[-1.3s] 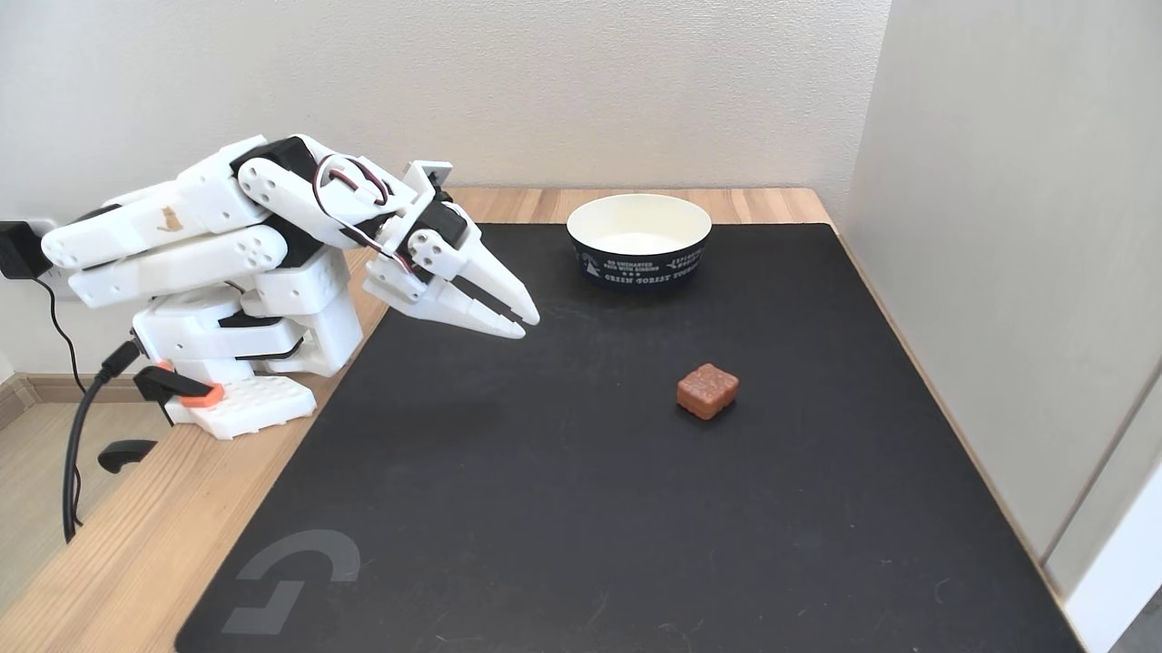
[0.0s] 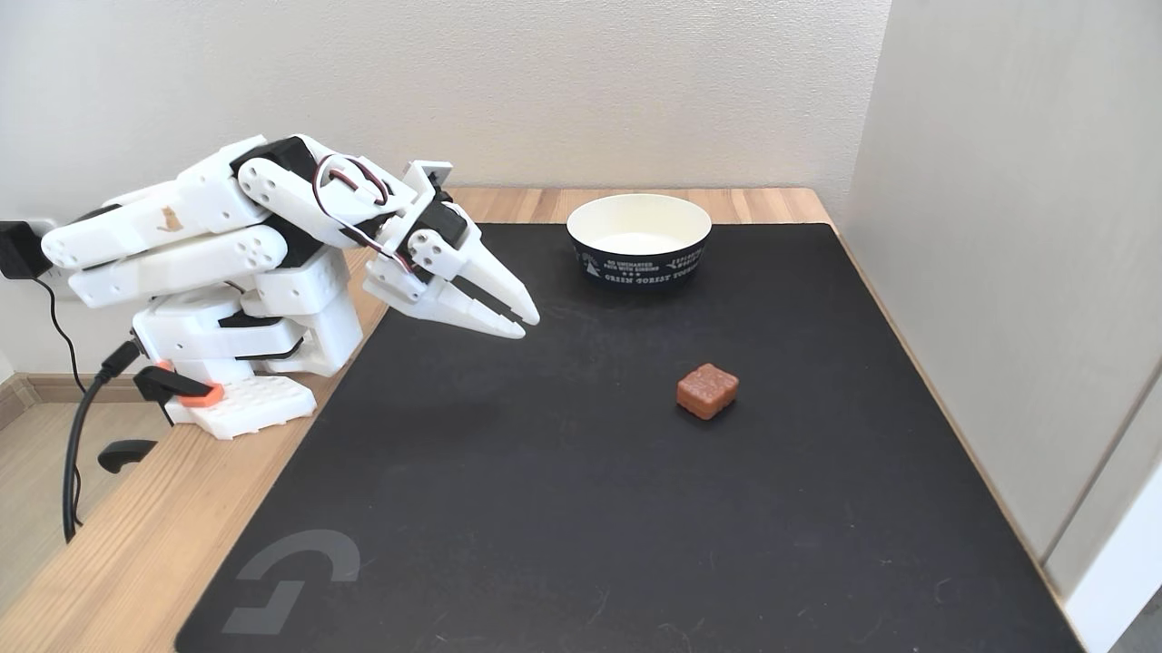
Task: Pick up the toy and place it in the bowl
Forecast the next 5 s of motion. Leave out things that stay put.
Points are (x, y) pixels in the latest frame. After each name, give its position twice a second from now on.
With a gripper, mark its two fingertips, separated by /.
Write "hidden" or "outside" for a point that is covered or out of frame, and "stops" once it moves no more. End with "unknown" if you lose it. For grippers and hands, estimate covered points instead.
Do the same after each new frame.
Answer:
brown toy block: (706, 390) (706, 390) (706, 390) (706, 390) (706, 390) (706, 390) (697, 398) (722, 366) (690, 160) (637, 175) (649, 223)
gripper: (528, 325)/(529, 324) (532, 320)/(575, 264) (481, 240)/(532, 171) (587, 324)/(670, 281) (675, 432)/(747, 401) (664, 428)/(728, 395) (664, 435)/(676, 429) (709, 396)/(719, 391) (693, 124)/(699, 114) (626, 197)/(638, 183) (620, 204)/(645, 181)

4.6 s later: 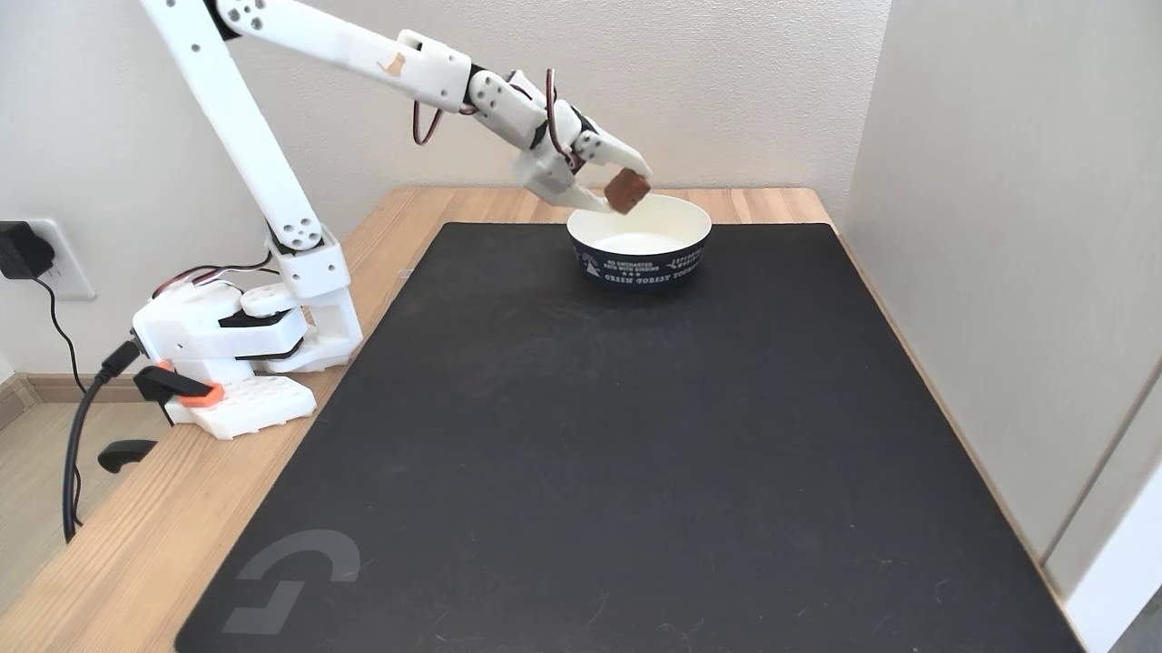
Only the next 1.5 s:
brown toy block: (626, 190) (655, 231) (666, 247) (666, 247)
gripper: (621, 202)/(637, 186) (615, 200)/(650, 167) (636, 178)/(642, 169) (564, 261)/(564, 260)

